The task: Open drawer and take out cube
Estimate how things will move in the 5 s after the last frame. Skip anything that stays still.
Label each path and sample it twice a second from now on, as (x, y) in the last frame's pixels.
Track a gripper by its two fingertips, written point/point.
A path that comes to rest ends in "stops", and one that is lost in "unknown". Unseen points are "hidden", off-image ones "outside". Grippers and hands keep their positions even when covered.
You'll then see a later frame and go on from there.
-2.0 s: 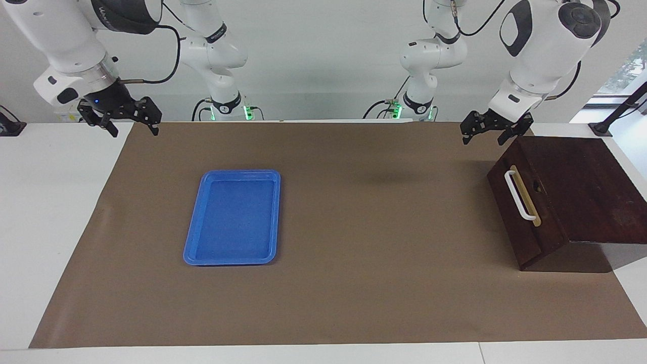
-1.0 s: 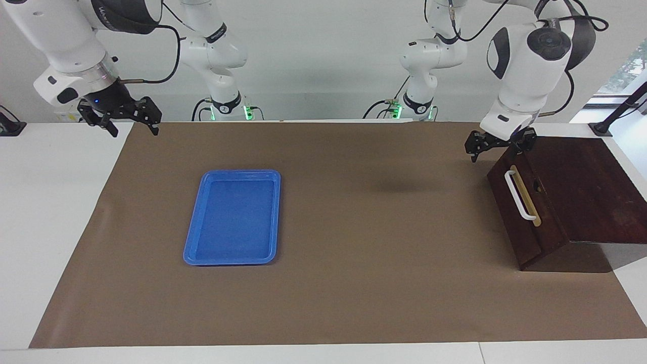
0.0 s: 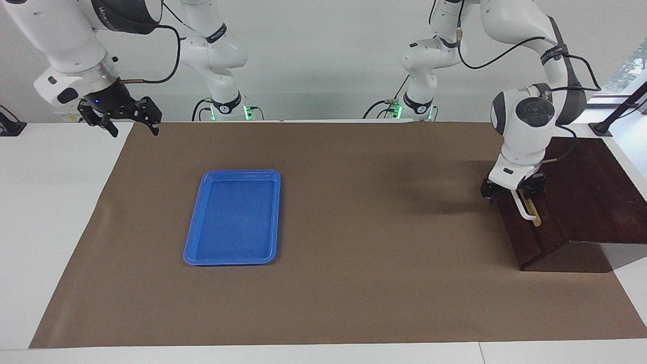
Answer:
yellow cube: hidden hidden (528, 195) (505, 196) stops
wooden drawer with white handle: (556, 198) (555, 198) (540, 198) (517, 199) stops
robot's left gripper: (493, 202)/(526, 197) (487, 203)/(519, 199) (467, 204)/(499, 203) (440, 200)/(472, 202) (433, 196)/(465, 198) (461, 185)/(493, 179) (512, 196)/(518, 173) (520, 200)/(511, 174) (523, 209)/(511, 182) (518, 212)/(505, 186) (512, 209)/(504, 193)

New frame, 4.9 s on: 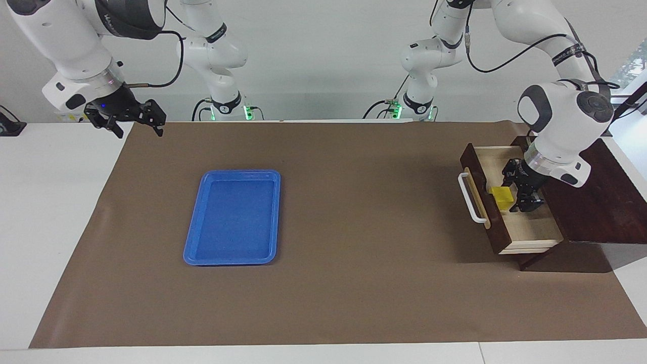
yellow cube: (501, 197) (508, 193) (484, 174) (441, 174) (394, 174) (378, 174) stops
robot's left gripper: (513, 209)/(504, 193) (520, 204)/(512, 189) (502, 184)/(497, 167) (423, 182)/(418, 166) (403, 181)/(396, 165) (389, 182)/(382, 166) stops
robot's right gripper: (122, 135)/(159, 134) (122, 135)/(159, 133) (131, 137)/(166, 135) (197, 138)/(220, 147) (280, 155)/(290, 174) (333, 170)/(337, 193) (358, 175)/(361, 200) (364, 169)/(369, 194) stops

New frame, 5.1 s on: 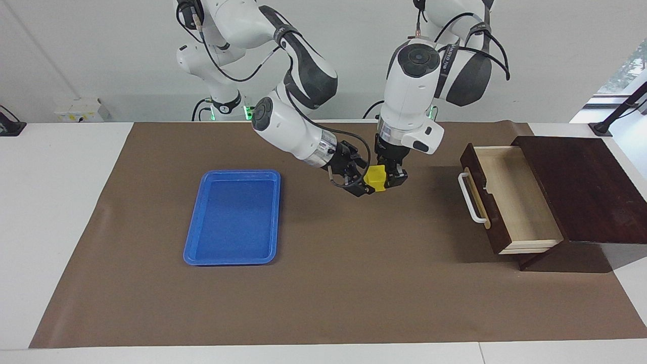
yellow cube: (375, 178) (373, 178) (373, 178) (376, 176) (327, 197) (277, 218) (254, 230) stops
wooden drawer with white handle: (513, 199) (513, 199) (513, 199) (513, 199) (513, 199) (513, 199) (517, 198) (534, 198) (556, 198) stops
robot's left gripper: (389, 186)/(381, 171) (386, 186)/(379, 171) (386, 187)/(379, 171) (395, 193)/(385, 166) (422, 199)/(416, 172) (461, 203)/(455, 177) (484, 205)/(478, 179) (517, 206)/(512, 180) (531, 206)/(527, 181) (495, 204)/(499, 181) (470, 168)/(495, 156)
robot's right gripper: (366, 168)/(372, 192) (366, 176)/(370, 192) (366, 177)/(370, 192) (367, 175)/(371, 190) (329, 191)/(330, 208) (262, 220)/(260, 237) (250, 227)/(249, 243) (252, 229)/(252, 244) (256, 229)/(255, 244) (255, 224)/(255, 246) (251, 217)/(251, 242)

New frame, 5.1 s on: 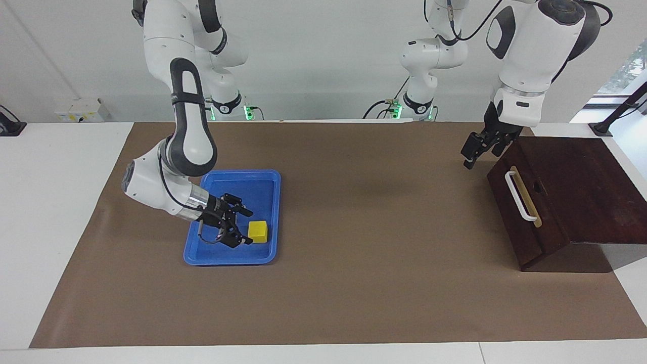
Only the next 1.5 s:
robot's left gripper: (469, 157)/(499, 148) (483, 140)/(518, 140) (476, 141)/(510, 140) (476, 141)/(509, 139)
robot's right gripper: (245, 211)/(246, 236) (186, 178)/(200, 194) (125, 141)/(157, 146) (116, 112)/(156, 113)

